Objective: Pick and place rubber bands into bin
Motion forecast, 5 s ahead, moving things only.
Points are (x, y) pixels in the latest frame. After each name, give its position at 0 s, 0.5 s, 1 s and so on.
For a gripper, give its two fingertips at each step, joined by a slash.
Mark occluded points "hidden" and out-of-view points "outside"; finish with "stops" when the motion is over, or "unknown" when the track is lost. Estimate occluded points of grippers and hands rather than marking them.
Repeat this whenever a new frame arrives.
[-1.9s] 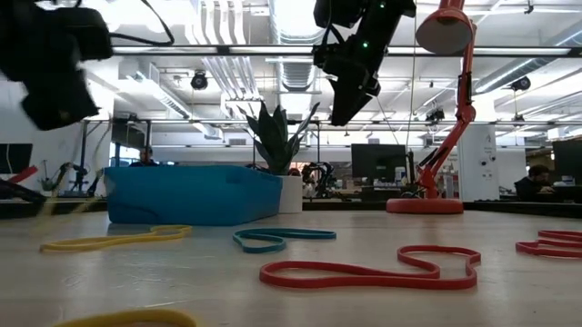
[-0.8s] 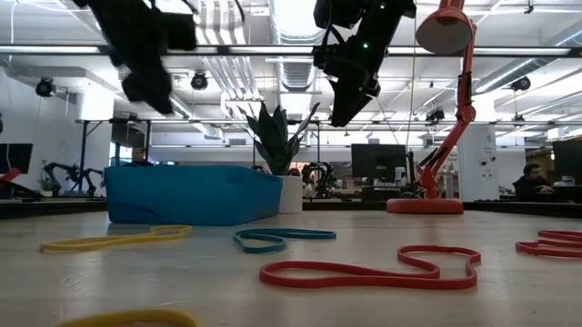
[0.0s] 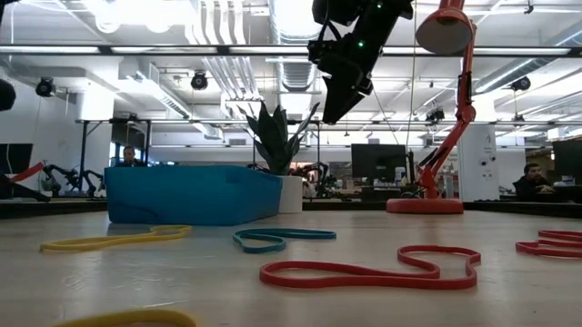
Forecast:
robot's left gripper: outside outside outside outside (202, 115)/(202, 115) (185, 141)/(187, 134) (19, 79)/outside outside outside outside outside
robot's right gripper: (325, 123)/(330, 124) (325, 123)/(331, 124) (326, 124)/(332, 125) (326, 124)/(332, 125) (326, 124)/(332, 125) (326, 124)/(333, 125) (324, 123)/(329, 123) (325, 124)/(329, 124) (325, 124)/(330, 124) (326, 126)/(331, 125) (334, 138)/(339, 137)

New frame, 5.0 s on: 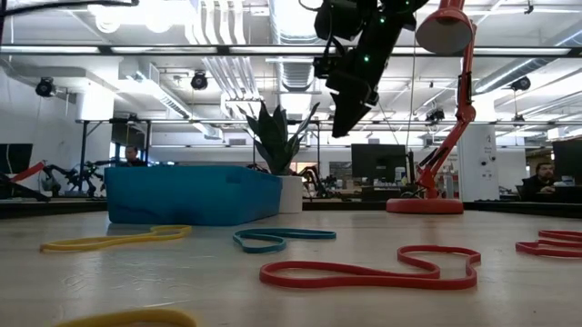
yellow rubber band: (118, 239) (118, 239) (118, 239) (118, 239) (118, 239) (118, 239) (118, 239) (118, 239) (134, 237) (106, 248) (106, 248)
robot's left gripper: outside (118, 57)/(118, 57) (200, 140)/(200, 140) (190, 107)/(187, 99) (144, 91)/(138, 66) (115, 186)/(116, 181) (94, 214)/(92, 216) (80, 251)/(80, 255) (97, 264)/(98, 264) (189, 94)/(189, 94) (130, 184)/(135, 176)
robot's right gripper: (334, 138)/(339, 137) (328, 135)/(334, 135) (335, 139)/(342, 139) (337, 140)/(343, 140) (338, 141)/(342, 139) (355, 122)/(356, 121) (379, 64)/(379, 67) (385, 79)/(383, 79) (382, 86)/(380, 86) (376, 83)/(376, 84) (386, 91)/(387, 92)

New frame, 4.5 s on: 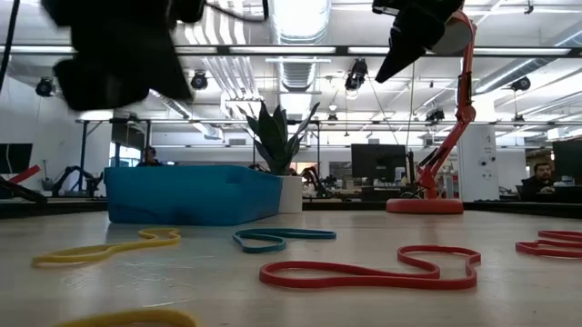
yellow rubber band: (106, 248) (106, 248) (106, 248) (109, 240) (139, 193) (189, 127) hidden hidden hidden hidden hidden
robot's left gripper: (189, 94)/(189, 94) (130, 184)/(135, 176) (147, 249)/(159, 245) (118, 283)/(120, 283) (123, 238)/(123, 238) (224, 62)/(224, 61) (228, 118)/(233, 116) (186, 19)/outside outside outside outside
robot's right gripper: (376, 83)/(376, 84) (386, 91)/(387, 92) (400, 115)/(400, 114) (393, 118)/(392, 117) (389, 120)/(389, 118) (386, 119)/(387, 117) (387, 120)/(391, 120) (388, 121)/(389, 119) (383, 118)/(384, 116) (386, 120)/(387, 118) (391, 128)/(392, 126)

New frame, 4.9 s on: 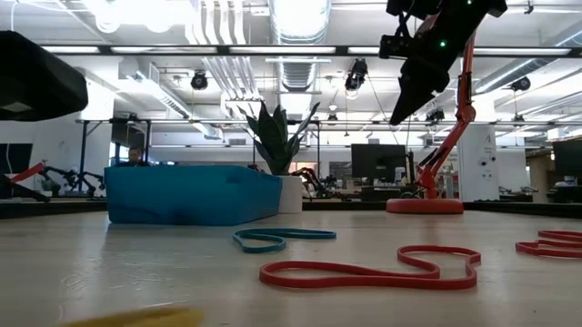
yellow rubber band: (135, 320) (124, 302) (80, 301) (118, 167) hidden hidden hidden hidden hidden hidden hidden
blue rubber band: (278, 239) (278, 239) (278, 239) (278, 239) (278, 239) (278, 239) (278, 239) (278, 239) (264, 239) (209, 237) hidden
blue plastic bin: (192, 195) (192, 195) (192, 195) (192, 195) (192, 195) (192, 195) (192, 195) (192, 195) (189, 195) (179, 195) (179, 195)
robot's left gripper: outside outside outside (73, 87)/(73, 87) (201, 104)/(201, 104) (239, 113)/(245, 101) (255, 119)/(240, 105) (303, 210)/(300, 212) (277, 241)/(274, 243) (211, 165)/(211, 165) (208, 98)/(208, 98)
robot's right gripper: (390, 126)/(391, 124) (391, 128)/(392, 126) (392, 128)/(392, 126) (383, 123)/(385, 121) (383, 123)/(386, 122) (384, 125)/(387, 124) (385, 126)/(386, 124) (403, 135)/(403, 132) (405, 136)/(405, 134) (402, 135)/(403, 133) (389, 128)/(391, 126)

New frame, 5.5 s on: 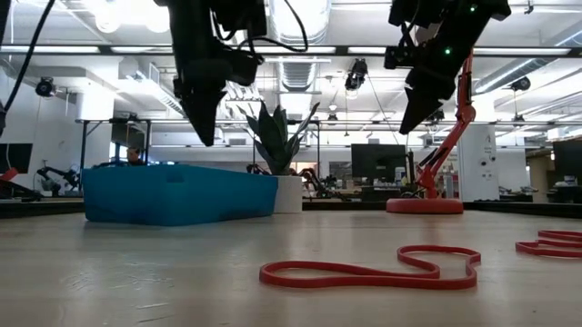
red rubber band: (378, 271) (378, 271) (378, 271) (378, 271) (378, 271) (378, 271) (378, 271) (378, 271) (374, 272) (370, 274) (279, 290)
robot's left gripper: (210, 146)/(211, 146) (203, 165)/(199, 162) (235, 150)/(233, 152) (249, 167)/(244, 166) (242, 119)/(235, 114) (178, 58)/(158, 42) (259, 76)/(246, 49) (345, 228)/(355, 236) (298, 276)/(301, 287) (273, 306)/(273, 307) outside
robot's right gripper: (401, 135)/(402, 133) (414, 152)/(415, 148) (415, 152)/(416, 148) (415, 152)/(415, 148) (428, 149)/(425, 148) (430, 96)/(421, 109) (575, 75)/(549, 103) outside outside outside outside/(552, 105)

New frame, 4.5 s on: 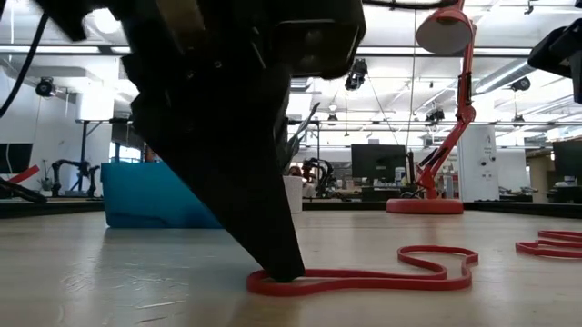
red rubber band: (370, 274) (279, 290) (279, 289) (279, 289) (279, 289) (279, 290) (261, 289) (246, 84) hidden hidden hidden
robot's left gripper: (273, 306)/(273, 307) outside outside (317, 192)/(319, 183) (290, 255)/(270, 275) (260, 303)/(246, 320) (225, 300)/(225, 300) (253, 31)/(253, 31) (225, 92)/(226, 93) (241, 72)/(248, 68) (240, 64)/(248, 58)
robot's right gripper: outside outside/(552, 105) (580, 94)/(550, 108) outside/(552, 117) outside/(568, 137) outside/(568, 137) outside/(568, 137) outside/(565, 136) outside/(568, 136) outside/(557, 133) outside/(579, 183)

